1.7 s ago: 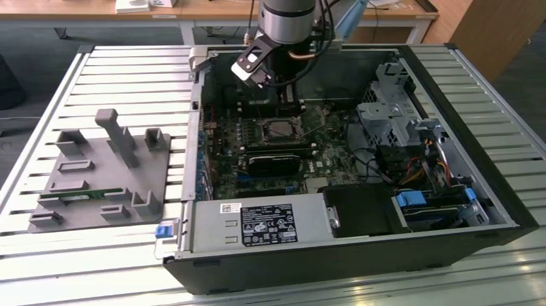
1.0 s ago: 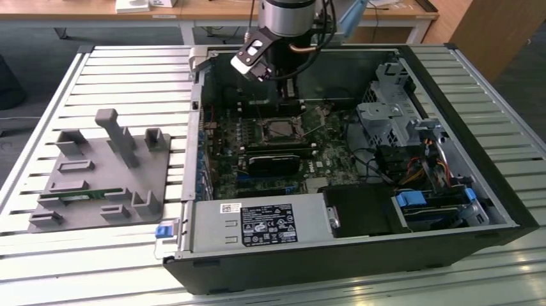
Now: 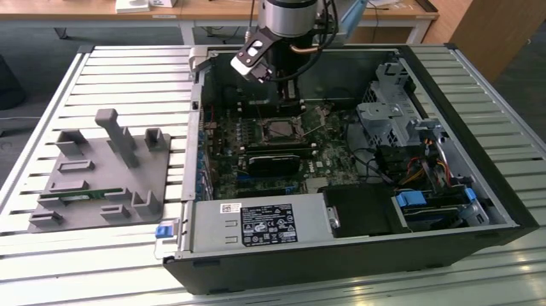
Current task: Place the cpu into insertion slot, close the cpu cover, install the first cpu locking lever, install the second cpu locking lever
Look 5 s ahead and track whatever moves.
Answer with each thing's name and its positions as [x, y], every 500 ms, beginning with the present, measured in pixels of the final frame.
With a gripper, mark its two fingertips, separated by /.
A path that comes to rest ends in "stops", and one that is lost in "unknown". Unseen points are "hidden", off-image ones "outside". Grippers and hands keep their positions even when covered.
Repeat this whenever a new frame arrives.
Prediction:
gripper: [284, 118]/[284, 118] [285, 118]/[285, 118] [291, 118]/[291, 117] [292, 116]/[292, 115] [295, 116]/[295, 115] [298, 116]/[298, 116] [299, 117]/[299, 117] [302, 117]/[302, 117] [307, 117]/[307, 116] [309, 117]/[309, 117] [312, 117]/[312, 117]

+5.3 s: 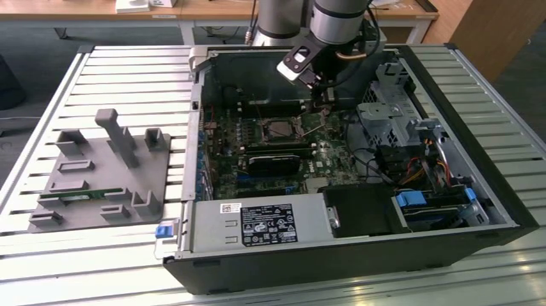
gripper: [314, 117]/[314, 117] [317, 117]/[317, 117] [319, 117]/[319, 116] [321, 116]/[321, 116] [324, 116]/[324, 116] [327, 116]/[327, 116] [329, 116]/[329, 116] stops

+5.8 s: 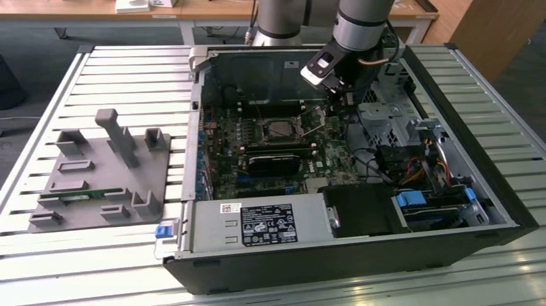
metal CPU socket cover: [312, 120] [312, 120] [311, 119] [308, 118] [306, 117] [304, 117] [300, 117] [297, 118] [293, 118] [289, 119] [285, 124]
gripper: [330, 120]/[330, 120] [329, 119]/[329, 119] [327, 118]/[326, 118] [322, 118]/[322, 118] [319, 118]/[319, 118] [316, 119]/[316, 118] [312, 119]/[312, 119] [308, 119]/[308, 119] [306, 119]/[306, 119] stops

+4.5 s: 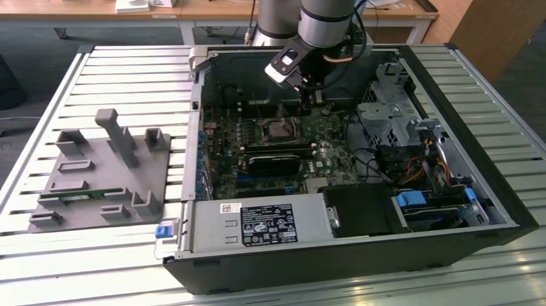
metal CPU socket cover: [289, 119] [285, 124] [281, 128] stops
gripper: [303, 120]/[303, 119] [301, 120]/[301, 120] [299, 121]/[299, 120] [297, 122]/[297, 122] [295, 124]/[295, 124] [290, 125]/[290, 125] [285, 127]/[285, 127] [281, 129]/[281, 128] [278, 131]/[278, 130] [274, 132]/[274, 131] [272, 133]/[272, 132]

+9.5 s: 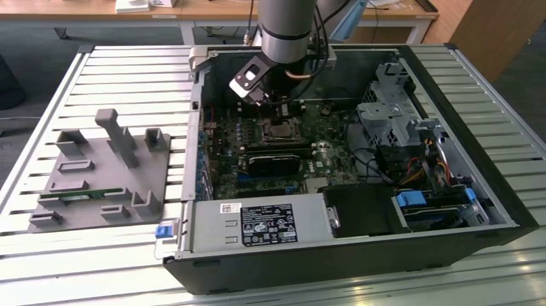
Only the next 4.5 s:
gripper: [276, 130]/[276, 130] [277, 130]/[277, 130] [277, 130]/[277, 130] [277, 129]/[277, 129] [277, 126]/[277, 126] [278, 124]/[277, 124] [278, 121]/[278, 121] [278, 118]/[278, 118] stops

